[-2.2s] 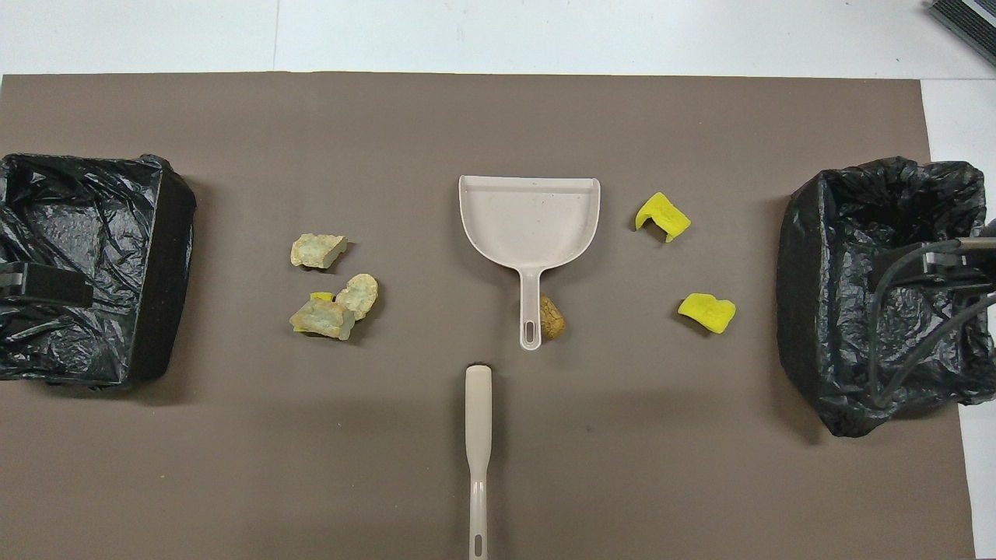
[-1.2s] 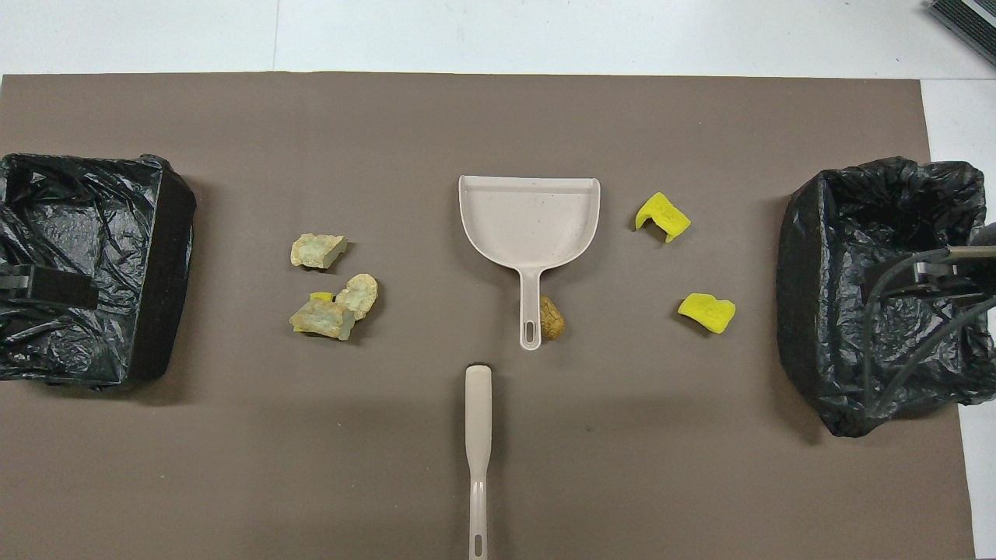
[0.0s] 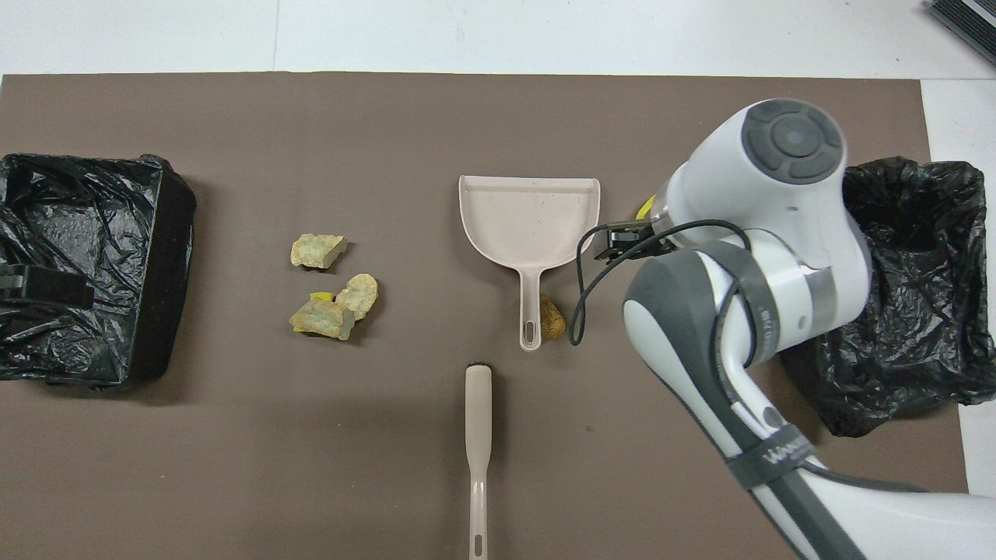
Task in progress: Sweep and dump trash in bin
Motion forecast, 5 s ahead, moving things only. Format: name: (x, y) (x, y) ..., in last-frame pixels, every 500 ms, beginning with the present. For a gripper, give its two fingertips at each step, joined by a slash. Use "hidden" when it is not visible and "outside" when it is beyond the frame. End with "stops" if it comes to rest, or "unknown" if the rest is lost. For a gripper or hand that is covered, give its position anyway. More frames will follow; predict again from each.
beige dustpan: (529, 246) (529, 246) (529, 246) (529, 246) (530, 244) (557, 226) (600, 199) (627, 201) (641, 206) (641, 207) (605, 224)
beige hand brush: (478, 460) (478, 460) (478, 460) (478, 460) (478, 460) (478, 460) (478, 460) (478, 460) (478, 460) (477, 460) (421, 423)
robot's left gripper: (81, 297)/outside (81, 297)/outside (82, 297)/outside (85, 300)/outside (97, 311)/(6, 311) (205, 346)/(120, 342) (352, 405)/(275, 403) (481, 466)/(414, 465) (501, 485)/(442, 485) (488, 492)/(456, 491) (462, 489)/(446, 488)
robot's right gripper: (678, 255)/(614, 257) (600, 276)/(538, 275) (561, 295)/(506, 293) (552, 296)/(516, 295) (546, 295)/(522, 295) (567, 281)/(548, 281) (651, 253)/(632, 262) (696, 236)/(685, 252) (716, 223)/(709, 242) (715, 224)/(708, 242) (705, 225)/(699, 244)

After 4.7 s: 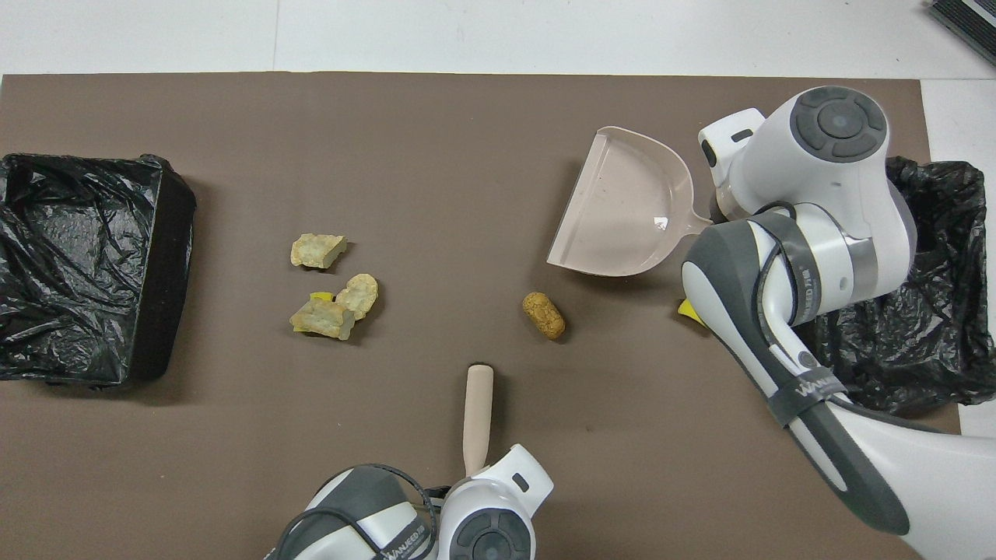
beige dustpan: (641, 208) (588, 231) (515, 260) (503, 281) (503, 296) (505, 306) stops
beige hand brush: (475, 460) (396, 406) (279, 336) (215, 316) (200, 310) (248, 323) (321, 336) (395, 341) (394, 318) (330, 263) (319, 224)
pale bread chunk: (317, 249) (317, 249) (317, 249) (317, 249) (317, 249) (317, 249) (349, 239) (378, 232) hidden (380, 232) (380, 232)
orange-striped croissant piece: (358, 294) (358, 294) (358, 294) (358, 294) (358, 294) (358, 294) (377, 290) (419, 281) (440, 284) stops
pale ridged pastry piece: (322, 319) (322, 319) (322, 319) (322, 319) (322, 319) (322, 319) (368, 323) (428, 329) (480, 322) (496, 319) (496, 319)
yellow and green sponge piece: (322, 302) (322, 302) (322, 302) (322, 302) (322, 302) (322, 302) (358, 303) (422, 305) (431, 291) (370, 248) (355, 215)
robot's left gripper: (481, 493)/(464, 492) (440, 467)/(422, 467) (300, 370)/(280, 372) (202, 335)/(182, 339) (216, 338)/(198, 343) (259, 353)/(242, 358) (331, 363)/(315, 367) (413, 369)/(397, 371) (422, 349)/(406, 352) (325, 310)/(307, 311) (322, 252)/(306, 250)
robot's right gripper: (714, 224)/(708, 243) (681, 229)/(676, 248) (592, 261)/(588, 281) (558, 296)/(554, 315) (575, 293)/(572, 312) (569, 295)/(569, 314) stops

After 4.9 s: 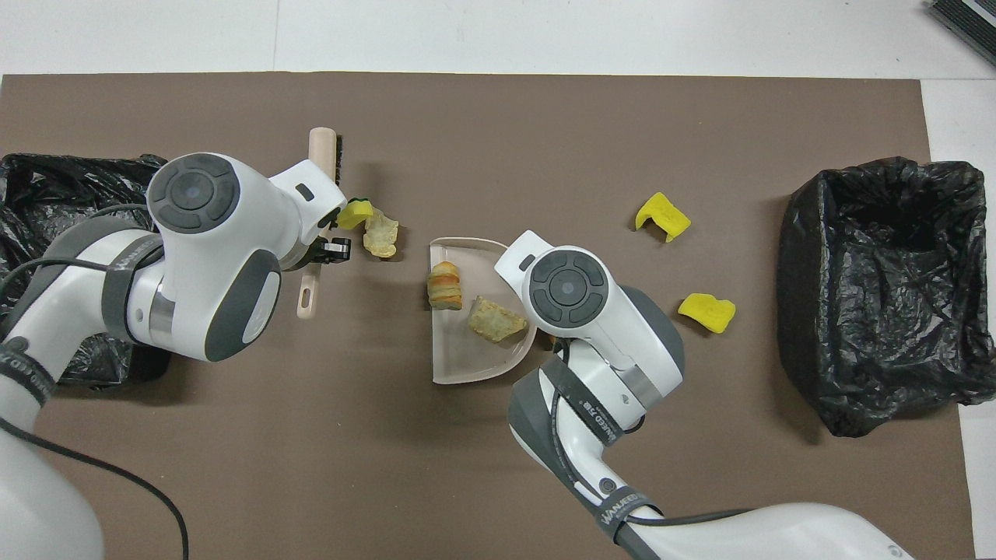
beige dustpan: (498, 310) (498, 310) (500, 309) (503, 307) (508, 306) (520, 313) (521, 321) (519, 325) (518, 325) (523, 317) (537, 305)
beige hand brush: (317, 221) (328, 241) (371, 300) (377, 311) (321, 275) (231, 263) (286, 328) (356, 358) (421, 386) (399, 388) (386, 395)
pale bread chunk: (380, 232) (380, 232) (414, 274) (432, 297) (432, 298) (439, 303) (439, 302) (439, 302) (483, 292) (492, 287) (511, 275)
orange-striped croissant piece: (444, 286) (444, 286) (455, 288) (463, 288) (467, 287) (478, 294) (475, 303) (473, 306) (495, 325) (504, 320) (523, 310)
pale ridged pastry piece: (496, 319) (496, 319) (500, 321) (505, 321) (509, 320) (521, 326) (516, 335) (512, 340) (509, 359) (518, 353) (538, 343)
yellow and green sponge piece: (355, 215) hidden hidden (405, 298) (386, 289) (384, 289) (384, 289) (405, 288) (464, 286) (469, 279) (482, 267)
robot's left gripper: (324, 255)/(307, 254) (332, 271)/(316, 268) (381, 346)/(366, 343) (397, 349)/(380, 347) (319, 304)/(302, 306) (240, 299)/(223, 301) (284, 358)/(269, 359) (364, 386)/(349, 385) (425, 416)/(410, 412) (410, 417)/(393, 415) (384, 421)/(365, 421)
robot's right gripper: (563, 294)/(564, 313) (564, 294)/(565, 313) (564, 294)/(565, 313) (569, 292)/(570, 311) (571, 291)/(572, 310) (583, 294)/(585, 313) (581, 301)/(584, 320) (574, 307)/(576, 326) (574, 307)/(576, 326) (579, 306)/(581, 324) (594, 293)/(595, 312)

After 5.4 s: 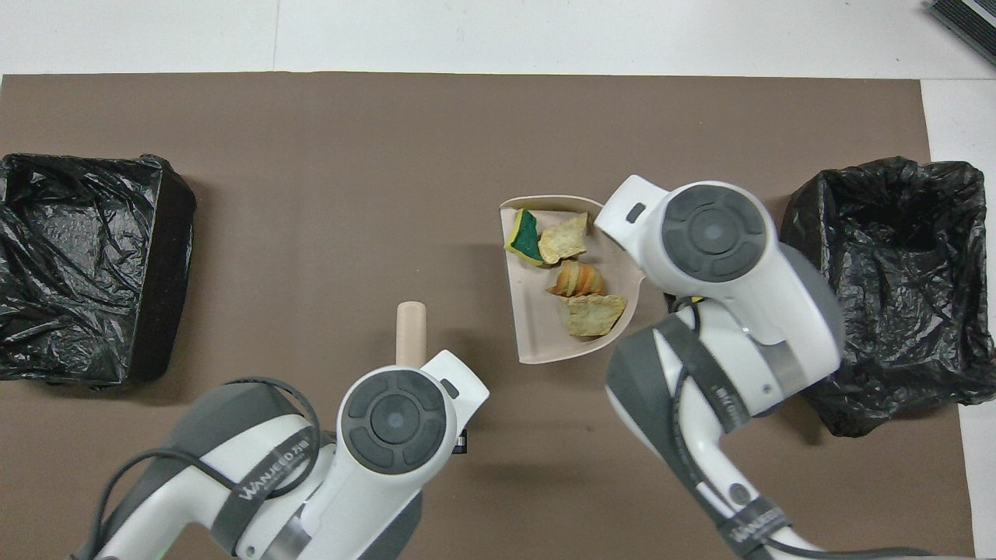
beige dustpan: (590, 275) (710, 245) (834, 228) (975, 249) (989, 284) (981, 302) (980, 290) (913, 282) (840, 277) (742, 266) (644, 255)
beige hand brush: (408, 415) (455, 435) (473, 441) stops
pale bread chunk: (563, 238) (686, 205) (816, 189) (964, 211) (971, 252) (896, 303) (869, 320) (842, 319) (845, 339) hidden (845, 339)
orange-striped croissant piece: (576, 280) (695, 249) (821, 234) (971, 254) (986, 287) (927, 324) (918, 311) hidden (918, 311) hidden (918, 311)
pale ridged pastry piece: (593, 314) (712, 286) (836, 272) (978, 293) (990, 323) (962, 359) (952, 339) hidden hidden hidden (952, 339)
yellow and green sponge piece: (524, 236) (643, 202) (770, 185) (913, 208) (941, 241) (908, 243) (896, 235) hidden hidden hidden (896, 235)
robot's left gripper: (417, 443)/(398, 444) (476, 480)/(460, 481) (484, 465)/(468, 466) (489, 457)/(462, 460) (473, 396)/(415, 413) (365, 325)/(302, 345) (262, 310)/(196, 318) (151, 289)/(76, 289) (61, 283)/outside (65, 289)/outside (71, 285)/outside
robot's right gripper: (664, 251)/(666, 273) (796, 209)/(798, 231) (939, 211)/(941, 234) outside outside outside outside outside (956, 255)/(959, 280) (842, 280)/(836, 302) (711, 311)/(695, 326)

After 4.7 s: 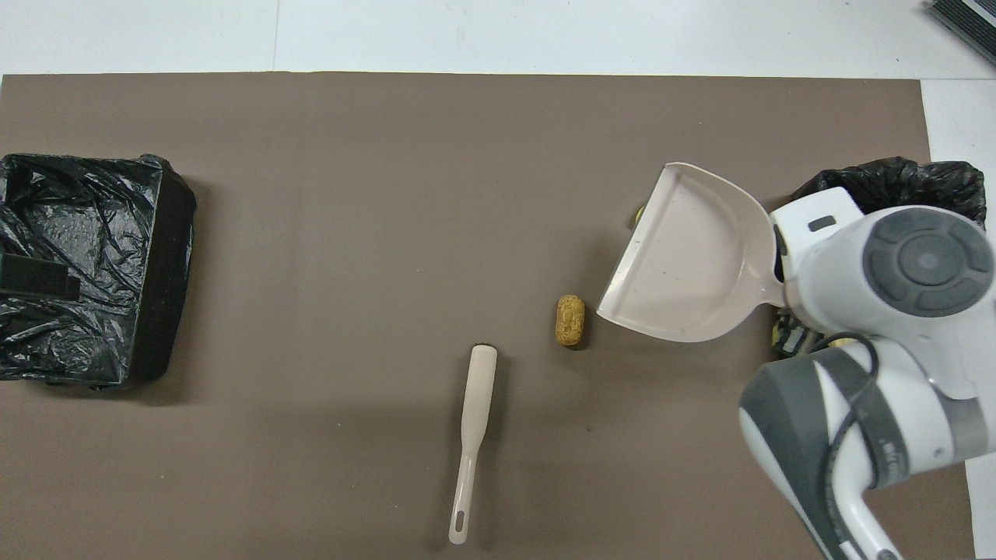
beige dustpan: (708, 261) (615, 252) (536, 235) (488, 224) (470, 219) stops
robot's right gripper: (799, 290)/(789, 311) (678, 314)/(660, 326) (570, 308)/(550, 312) (488, 287)/(469, 288) (493, 263)/(456, 263) (519, 281)/(457, 282) (515, 372)/(452, 372) (506, 434)/(453, 430) (494, 480)/(450, 477) stops

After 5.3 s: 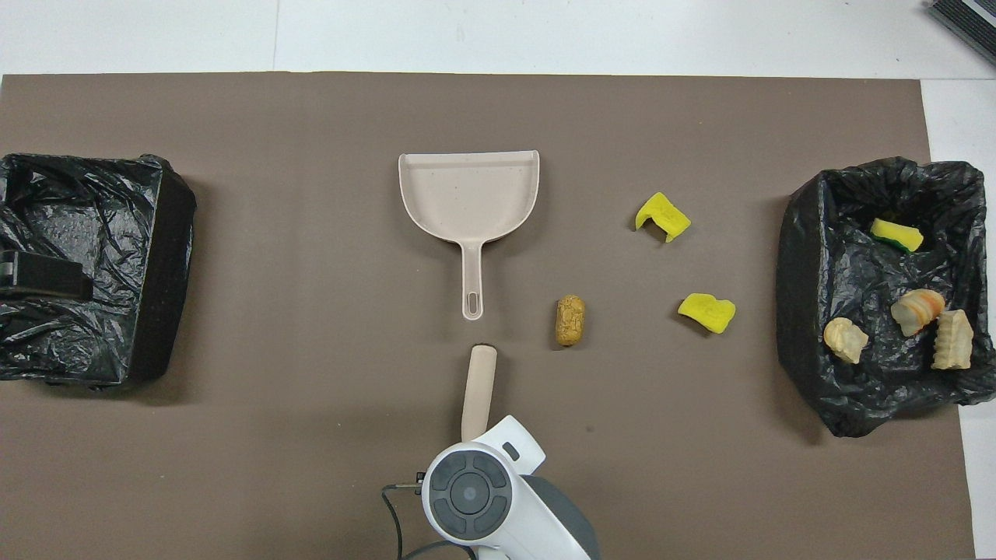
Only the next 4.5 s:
beige dustpan: (470, 219) (470, 219) (470, 219) (470, 219) (470, 219) (470, 219) (470, 219) (465, 216) (451, 198) (399, 213)
beige hand brush: (473, 440) (473, 440) (468, 439) (484, 447) (551, 409) (667, 342) (741, 332) (713, 338) (636, 338) (607, 318)
brown nugget: (570, 319) (570, 319) (570, 319) (570, 319) (570, 319) (570, 319) (570, 319) (570, 319) (554, 324) (526, 325)
yellow sponge piece: (707, 311) (707, 311) (707, 311) (707, 311) (707, 311) hidden (707, 311) (669, 315) (600, 328) (564, 333)
robot's left gripper: (80, 289)/outside (81, 289)/outside (74, 288)/outside (128, 249)/(36, 255) (355, 235)/(281, 241) (471, 251)/(410, 257) (490, 267)/(433, 274) (490, 279)/(453, 284) (450, 261)/(431, 258) (344, 271)/(326, 256)
robot's right gripper: (489, 485)/(457, 483) (479, 487)/(451, 486) (474, 487)/(457, 485) (488, 491)/(471, 488) (545, 462)/(527, 457) (676, 384)/(658, 380) (769, 373)/(750, 371) (738, 376)/(721, 377) (652, 378)/(636, 380) (599, 373)/(582, 375)

